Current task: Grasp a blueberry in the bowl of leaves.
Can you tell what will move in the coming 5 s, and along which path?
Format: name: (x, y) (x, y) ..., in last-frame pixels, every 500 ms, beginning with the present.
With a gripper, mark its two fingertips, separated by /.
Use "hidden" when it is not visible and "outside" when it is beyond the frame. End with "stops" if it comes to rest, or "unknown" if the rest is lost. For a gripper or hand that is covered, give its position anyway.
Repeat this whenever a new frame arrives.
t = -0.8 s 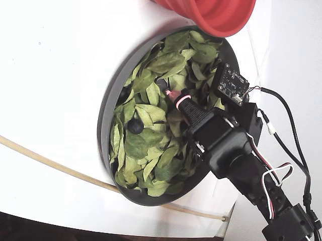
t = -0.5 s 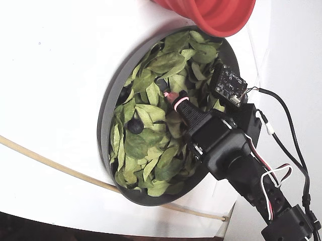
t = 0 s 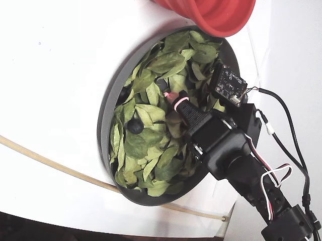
gripper: (182, 108)/(176, 100) (176, 109)/(170, 101) (182, 111)/(176, 103) (177, 119)/(170, 112) (160, 132)/(153, 125) (155, 128)/(147, 121) (144, 132)/(136, 125) (140, 131)/(133, 126) (140, 132)/(137, 129) (142, 130)/(139, 128) unknown

